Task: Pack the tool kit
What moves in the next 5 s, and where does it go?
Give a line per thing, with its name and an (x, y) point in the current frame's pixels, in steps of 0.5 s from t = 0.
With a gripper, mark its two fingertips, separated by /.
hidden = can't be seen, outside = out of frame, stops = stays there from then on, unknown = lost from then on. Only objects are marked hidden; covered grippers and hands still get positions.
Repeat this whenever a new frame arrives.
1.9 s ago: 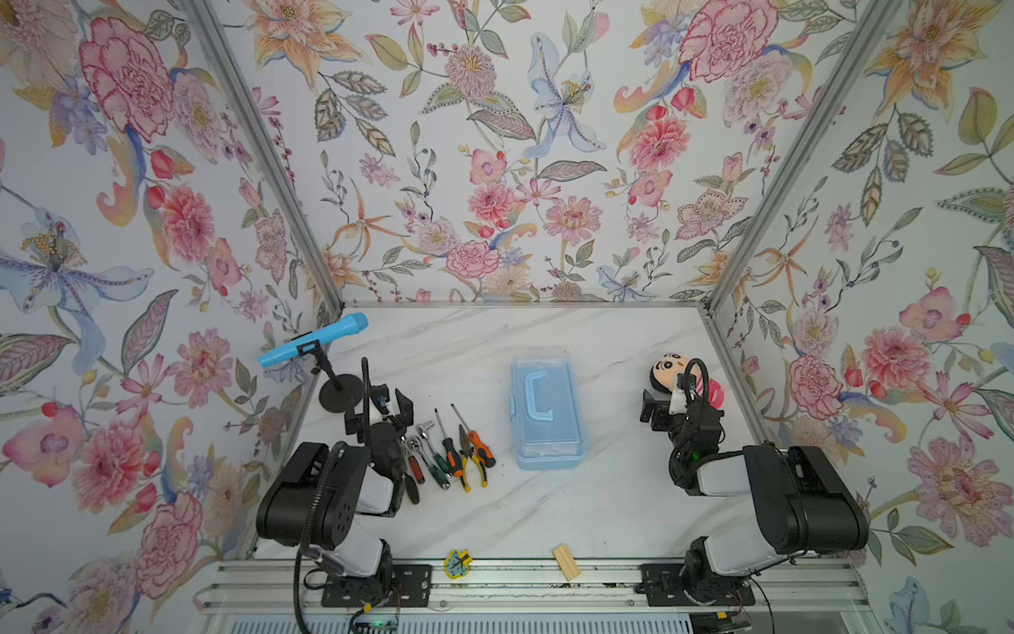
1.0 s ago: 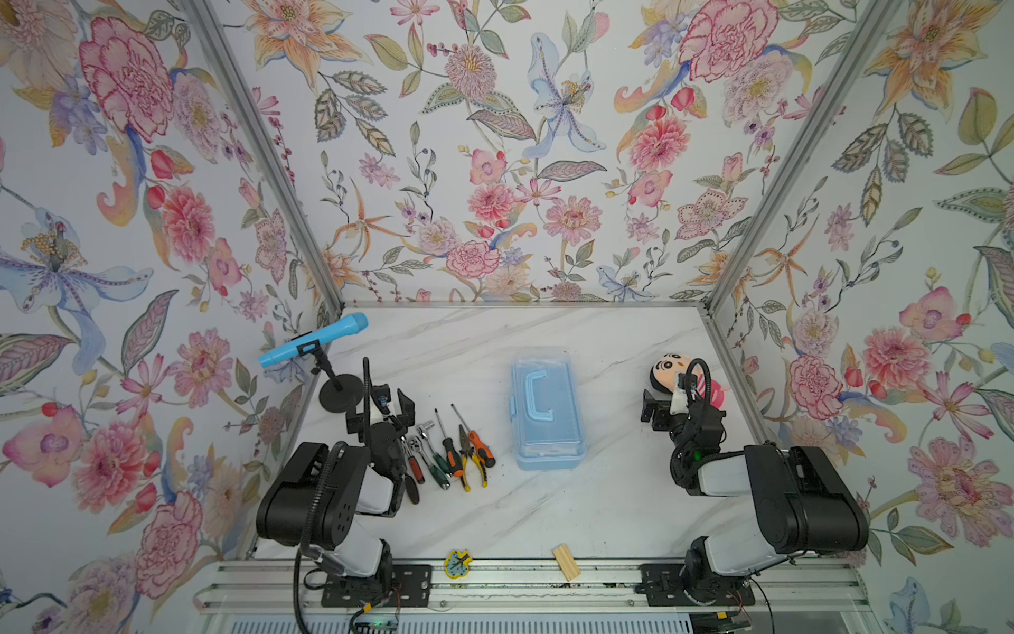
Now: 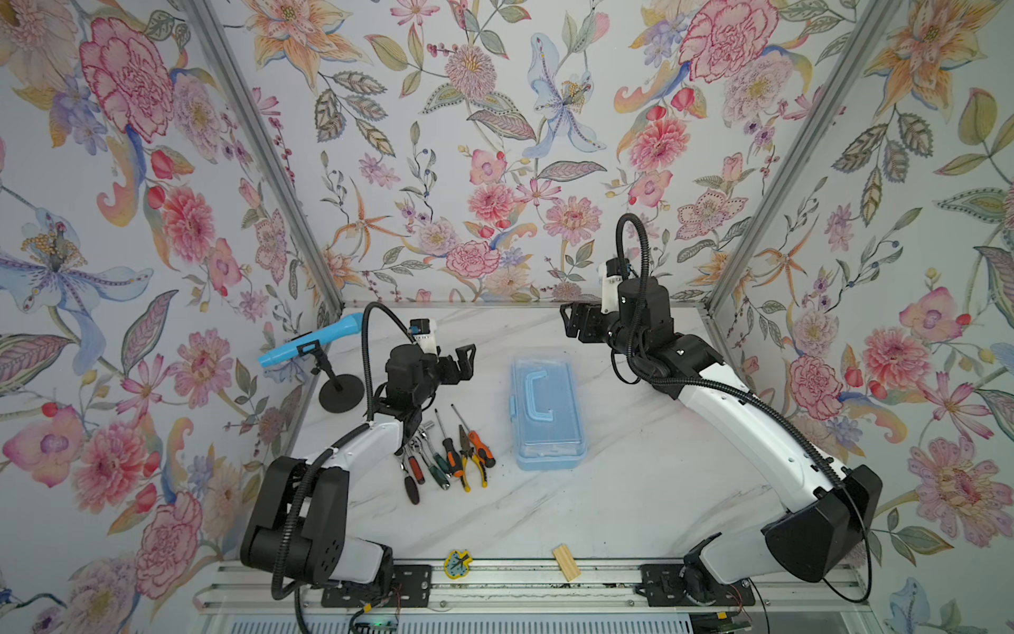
robot's left gripper: (440, 347)/(473, 345) (475, 394)/(504, 393) (482, 403)/(510, 402) (488, 408)/(515, 407) (488, 404)/(516, 403) (489, 402)/(516, 401) (489, 399)/(516, 398) (488, 396)/(516, 396) (488, 407)/(514, 406) (505, 401)/(521, 396) (515, 411)/(524, 402)
robot's right gripper: (565, 307)/(600, 307) (524, 378)/(541, 380) (519, 398)/(535, 400) (519, 395)/(535, 399) (517, 389)/(527, 396) (520, 388)/(525, 394) (523, 389)/(526, 393) (527, 389)/(529, 391) (530, 392)/(532, 394) (543, 387)/(544, 390) (545, 386)/(545, 389)

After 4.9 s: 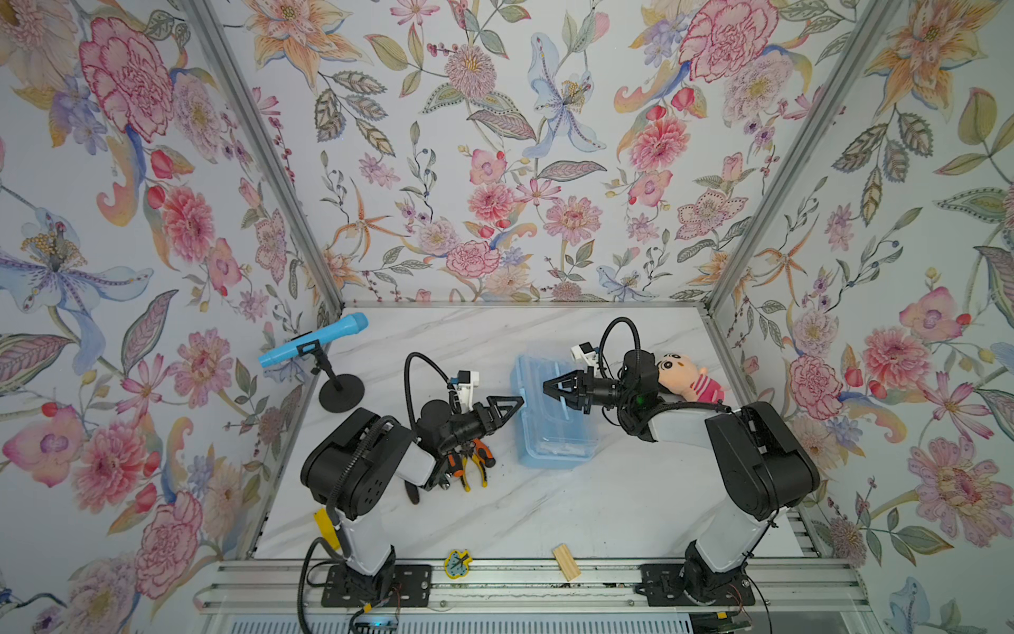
robot's left gripper: (513, 409)/(522, 401) (519, 409)/(526, 399) (522, 404)/(526, 390) (522, 405)/(525, 389) (523, 375)/(523, 365) (512, 375)/(519, 369) (504, 382)/(518, 378) (509, 393)/(527, 388) (497, 409)/(518, 403) (501, 402)/(522, 397) (509, 392)/(527, 390)

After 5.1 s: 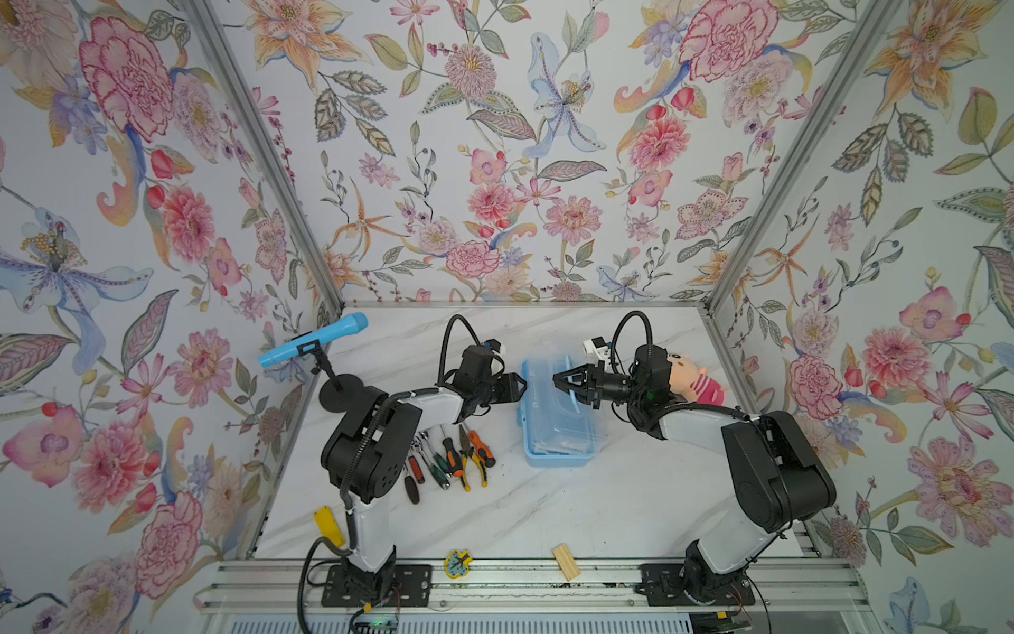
blue toolbox with clear lid: (558, 406) (559, 406) (558, 403) (564, 406) (572, 408) (586, 406) stops
robot's left gripper: (513, 388)/(528, 386) (518, 377)/(527, 376) (521, 374)/(523, 373) (519, 374)/(522, 373) (516, 376)/(518, 375) (522, 370)/(525, 369) (498, 366)/(521, 361) (422, 410)/(447, 402) (387, 469)/(401, 460) stops
robot's right gripper: (555, 379)/(555, 382) (556, 379)/(556, 382) (587, 375)/(588, 379) (612, 375)/(624, 386) (632, 351)/(648, 364) (639, 323)/(657, 335) (602, 341)/(623, 346) (568, 376)/(587, 376) (560, 382)/(578, 381) stops

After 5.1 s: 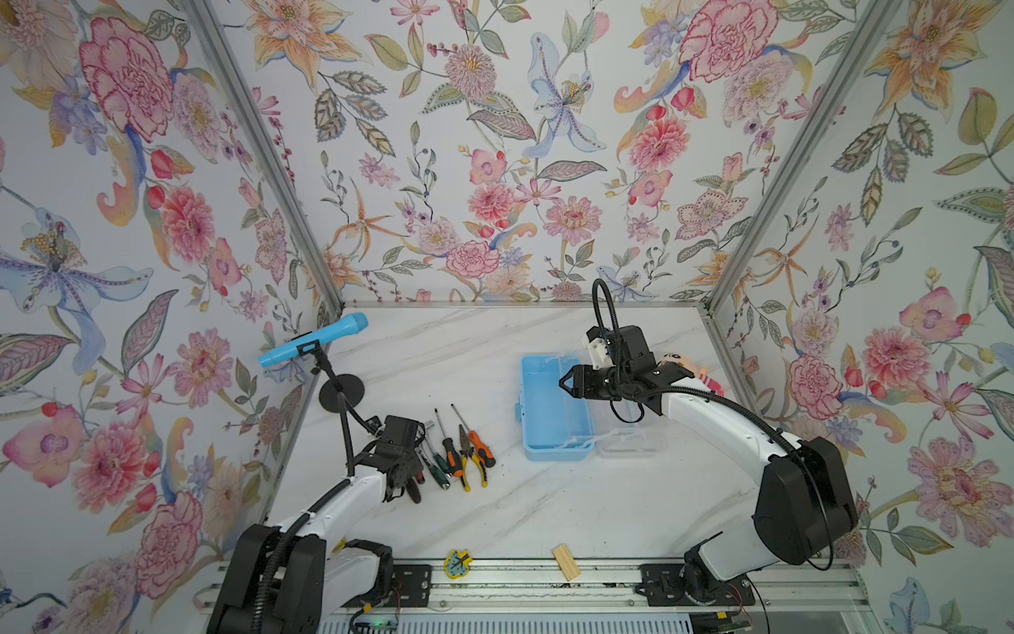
black-handled ratchet: (407, 474) (417, 457) (485, 393) (549, 400) (550, 408) stops
red-handled ratchet: (412, 458) (412, 458) (412, 458) (412, 458) hidden (412, 458) (412, 458) (412, 458) (409, 454) (492, 401) (545, 399)
robot's left gripper: (393, 469)/(403, 463) (395, 461)/(399, 459) (497, 366)/(501, 365) (545, 386)/(549, 385) (545, 387)/(553, 386) (466, 390)/(478, 386) (402, 452)/(415, 444) (404, 456)/(413, 450) (405, 451)/(409, 449) (485, 375)/(488, 374) (547, 384)/(550, 384)
robot's right gripper: (561, 381)/(577, 382) (560, 380)/(575, 381) (578, 369)/(593, 372) (590, 370)/(604, 374) (589, 372)/(605, 376) (577, 373)/(592, 375) (554, 392)/(570, 393) (549, 387)/(564, 388) (548, 387)/(563, 388) (560, 374)/(574, 377) (577, 376)/(591, 380)

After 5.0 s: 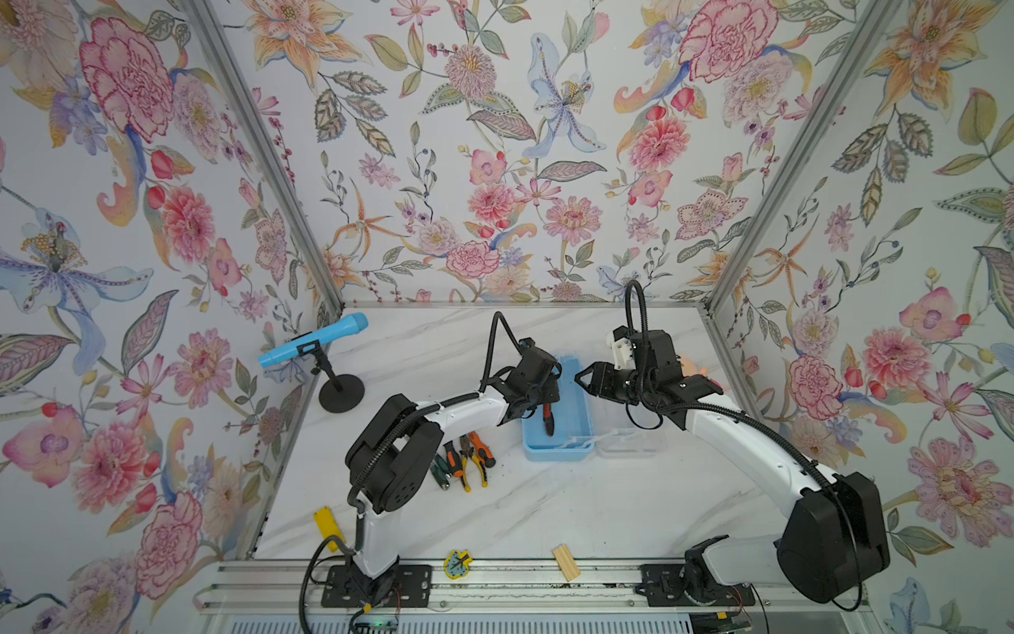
green-handled ratchet: (429, 464) (429, 464) (429, 464) (429, 464) (429, 464) (430, 462) (432, 451) (526, 390) (543, 403) (542, 404) hidden
robot's left gripper: (547, 384)/(550, 384) (545, 388)/(558, 386) (486, 367)/(510, 363) (422, 431)/(446, 423) (413, 464)/(430, 455) (421, 458)/(429, 454) (420, 447)/(423, 446) (526, 370)/(529, 369) (544, 388)/(547, 388) (519, 380)/(533, 380) (430, 420)/(450, 413)
robot's right gripper: (577, 376)/(591, 380) (576, 375)/(592, 379) (541, 382)/(563, 379) (498, 427)/(519, 419) (499, 424)/(519, 416) (502, 420)/(521, 414) (503, 417)/(522, 412) (556, 377)/(574, 378) (572, 386)/(591, 389) (564, 380)/(583, 382) (512, 414)/(532, 410)

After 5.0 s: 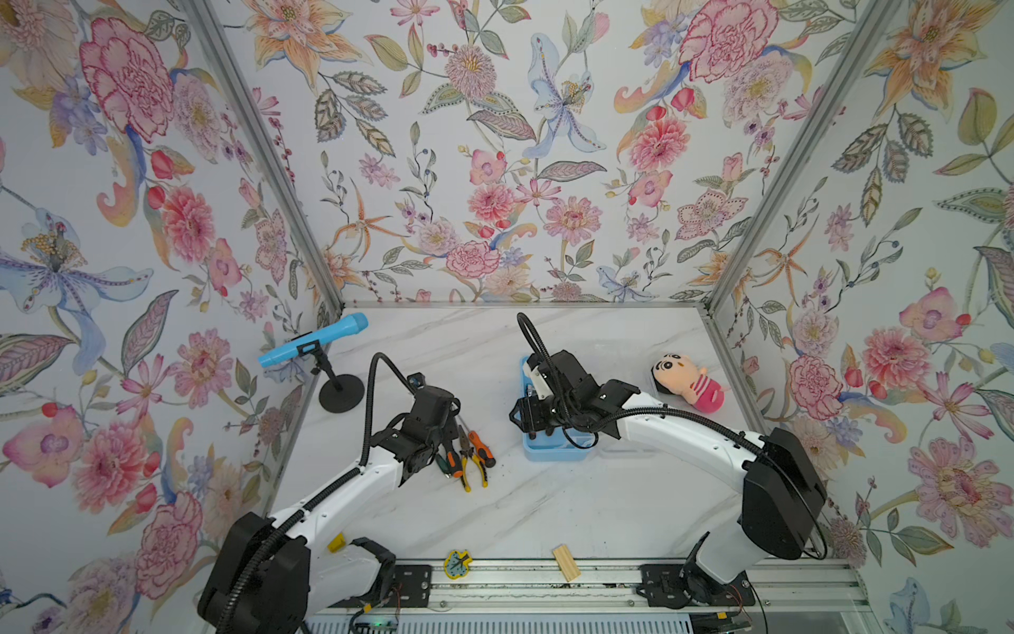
dark-handled adjustable wrench: (434, 447) (443, 426) (452, 405) (477, 383) (540, 394) (542, 398) (543, 399) (543, 399) hidden hidden hidden
robot's left gripper: (430, 420)/(450, 413) (422, 447)/(438, 440) (429, 445)/(431, 444) (480, 367)/(483, 366) (545, 387)/(547, 387) (544, 391)/(553, 390) (529, 376)/(543, 375) (458, 401)/(476, 397) (436, 451)/(454, 445) (440, 452)/(456, 447) (445, 443)/(457, 439)
robot's right gripper: (512, 414)/(532, 410) (508, 414)/(528, 409) (511, 411)/(531, 407) (535, 393)/(554, 393) (563, 385)/(581, 389) (564, 385)/(583, 389) (560, 388)/(579, 391) (519, 411)/(542, 407) (489, 438)/(512, 429) stops

